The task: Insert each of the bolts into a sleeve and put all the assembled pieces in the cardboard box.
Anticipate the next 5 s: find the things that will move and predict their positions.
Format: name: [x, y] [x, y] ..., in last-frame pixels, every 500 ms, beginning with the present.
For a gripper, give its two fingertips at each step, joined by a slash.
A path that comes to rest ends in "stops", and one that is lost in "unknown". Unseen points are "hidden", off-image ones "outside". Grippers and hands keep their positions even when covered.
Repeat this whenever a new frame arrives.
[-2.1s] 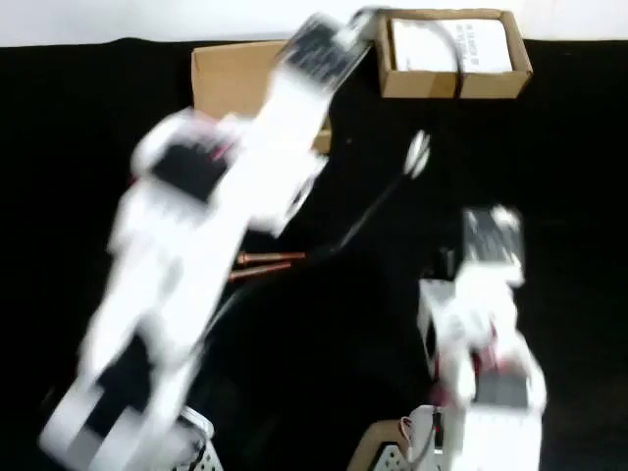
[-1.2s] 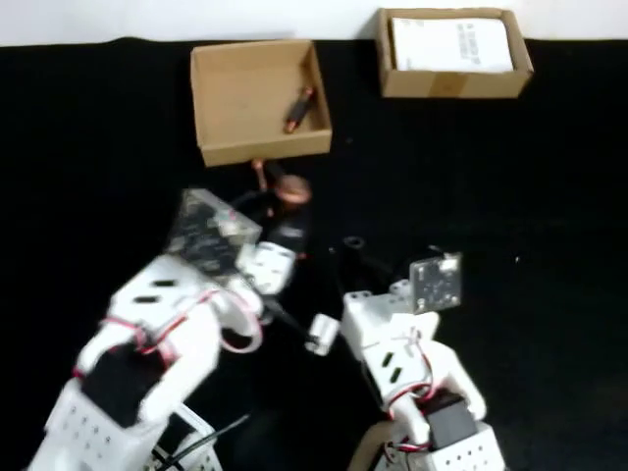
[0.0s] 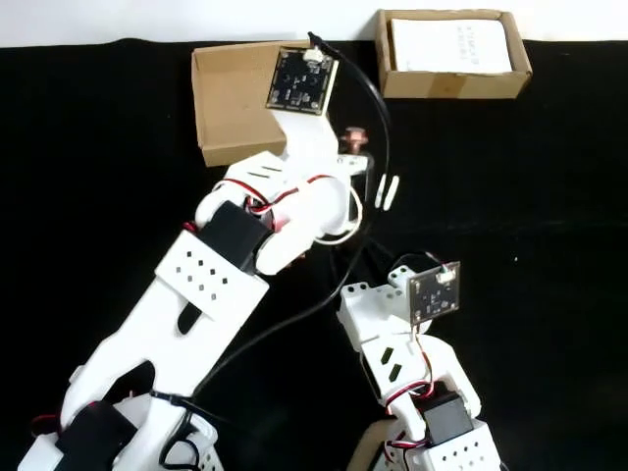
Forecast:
copper bolt: [353, 165] [359, 170] [361, 173] [360, 184] [364, 210] [369, 221] [376, 205] [374, 179] [340, 105] [320, 90] [303, 90]
black sleeve: [353, 251] [353, 251] [353, 251] [353, 251] hidden hidden hidden [374, 180] [340, 105] [320, 91] [303, 92]
left gripper: [347, 158]/[361, 160] [353, 164]/[367, 166] [354, 167]/[368, 169] [350, 177]/[367, 180] [346, 201]/[373, 209] [309, 217]/[342, 226] [222, 219]/[254, 225] [152, 230]/[183, 233] [149, 279]/[178, 281] [148, 288]/[177, 290] [148, 288]/[177, 290]
right gripper: [341, 255]/[364, 250] [341, 255]/[364, 250] [341, 255]/[364, 250] [343, 255]/[365, 250] [346, 254]/[369, 249] [352, 243]/[375, 238] [361, 218]/[384, 213] [362, 182]/[384, 178] [329, 108]/[349, 104] [310, 94]/[328, 90] [294, 95]/[312, 91]

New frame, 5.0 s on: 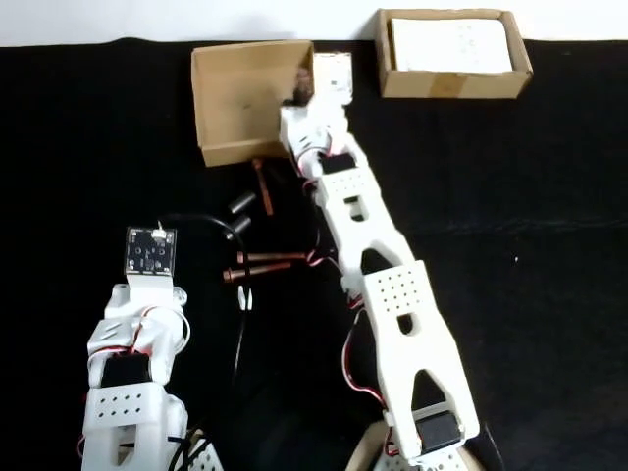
copper bolt: [303, 90] [258, 94] [227, 88] stops
black sleeve: [303, 92] [257, 95] [227, 89] [227, 89] [227, 89] [227, 89] [227, 89] [227, 89] [227, 89] [227, 89] hidden
left gripper: [148, 288]/[177, 290] [143, 288]/[172, 290] [137, 287]/[163, 288] [137, 281]/[161, 284] [137, 278]/[160, 282] [137, 278]/[160, 282] [137, 278]/[160, 282] [137, 278]/[160, 282] [137, 278]/[160, 282] [137, 278]/[160, 282] [221, 213]/[243, 216]
right gripper: [294, 95]/[312, 91] [276, 90]/[305, 87] [244, 175]/[271, 170] [235, 208]/[260, 207] [230, 228]/[253, 229] [231, 227]/[251, 229] [232, 225]/[250, 229] [238, 226]/[255, 228] [252, 228]/[268, 228] [305, 197]/[322, 194] [410, 253]/[428, 253]

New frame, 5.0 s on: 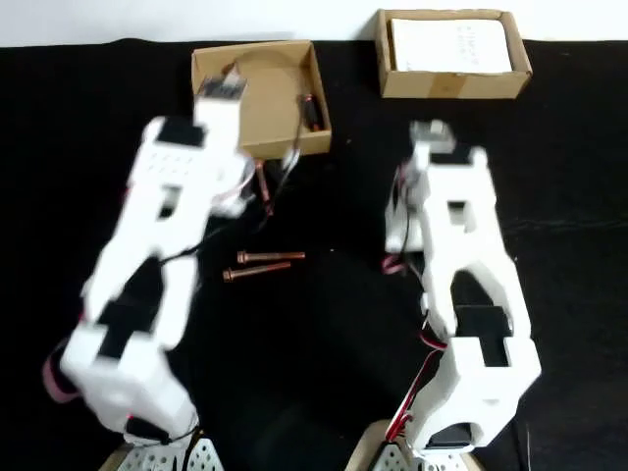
copper bolt: [263, 186] [263, 189] [263, 189] hidden hidden hidden hidden hidden hidden [290, 110] [288, 97]
black sleeve: hidden hidden hidden hidden hidden hidden hidden hidden [480, 259] [461, 228] [415, 222]
black sleeve: [242, 202] hidden hidden hidden hidden [239, 219] [239, 219] [239, 219] [239, 219] hidden hidden
black sleeve: [278, 175] [281, 178] [284, 179] hidden hidden hidden hidden hidden [306, 185] stops
left gripper: [221, 213]/[243, 216] [252, 193]/[276, 194] [259, 197]/[278, 198] [281, 203]/[294, 205] [297, 217]/[306, 220] [299, 233]/[308, 237] [299, 231]/[308, 236] [302, 227]/[311, 231] [269, 161]/[282, 165] [277, 114]/[295, 119] [279, 93]/[298, 98]
right gripper: [410, 253]/[428, 253] [406, 286]/[424, 286] [406, 286]/[424, 286] [406, 286]/[424, 286] [412, 288]/[430, 289] [421, 290]/[439, 292] [426, 288]/[444, 290] [438, 282]/[457, 284] [462, 265]/[485, 267] [449, 231]/[473, 231] [403, 225]/[426, 223]

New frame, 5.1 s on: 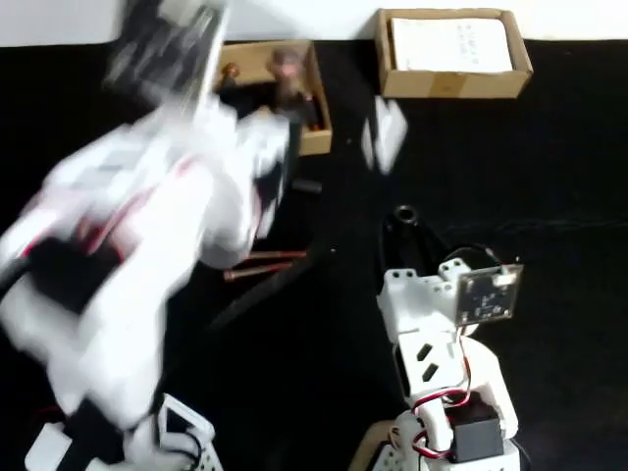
copper bolt: [287, 94] [286, 147] [376, 165] [400, 161] [410, 164] [409, 177] [401, 203] [394, 229] [349, 145] [301, 101] [280, 104]
black sleeve: [404, 223] [401, 226] [395, 228] [395, 228] hidden hidden hidden [394, 230] [349, 146] [301, 101] [280, 104]
left gripper: [279, 90]/[297, 94] [279, 142]/[294, 145] [369, 160]/[384, 165] [393, 156]/[408, 159] [404, 159]/[418, 162] [379, 171]/[398, 176] [312, 195]/[344, 203] [245, 218]/[289, 230] [156, 261]/[193, 261] [119, 278]/[154, 273] [118, 277]/[153, 272]
right gripper: [392, 226]/[416, 223] [390, 229]/[413, 226] [385, 231]/[407, 227] [385, 231]/[407, 227] [385, 231]/[407, 227] [384, 231]/[407, 227] [383, 231]/[406, 227] [382, 232]/[405, 228] [338, 147]/[359, 144] [290, 102]/[310, 98] [271, 104]/[289, 100]

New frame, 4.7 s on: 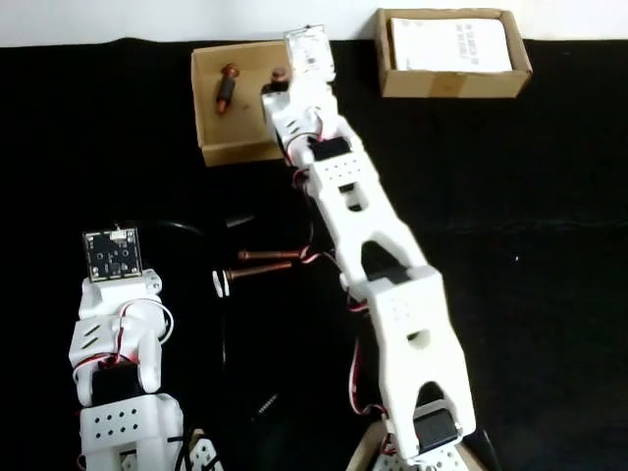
copper bolt: [281, 93] [280, 111] hidden hidden hidden hidden [283, 117] stops
black sleeve: [281, 93] [280, 112] hidden hidden hidden hidden [283, 121] [283, 121] hidden [283, 121] [283, 121]
left gripper: [118, 277]/[153, 272] [118, 277]/[153, 272] [118, 277]/[153, 272] [112, 283]/[146, 276] [116, 286]/[148, 280] [120, 289]/[151, 284] [124, 291]/[153, 288] [120, 293]/[149, 290] [120, 293]/[149, 290] [126, 292]/[156, 288] [143, 287]/[172, 282]
right gripper: [271, 94]/[290, 90] [271, 111]/[289, 107] [262, 88]/[290, 85] [294, 161]/[318, 148] [299, 172]/[318, 159] [304, 183]/[317, 169] [309, 194]/[317, 180] [322, 215]/[331, 203] [344, 247]/[352, 234] [356, 281]/[364, 269] [354, 281]/[362, 268]

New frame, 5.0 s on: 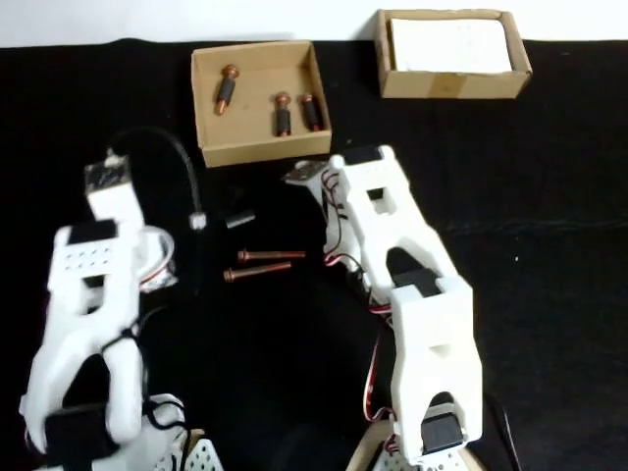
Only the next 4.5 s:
copper bolt: [271, 256] [271, 256] [271, 256] [270, 255] [269, 252] [266, 246] [261, 238] hidden [276, 234] hidden
copper bolt: [257, 271] [257, 271] [257, 271] [257, 272] [257, 273] [247, 277] [232, 282] stops
left gripper: [143, 287]/[172, 282] [234, 247]/[259, 238] [261, 255]/[276, 238] [258, 263]/[270, 243] [256, 260]/[264, 244] [257, 251]/[265, 241] [251, 237]/[267, 238] [251, 232]/[272, 239] [266, 234]/[283, 237] [271, 220]/[283, 224]

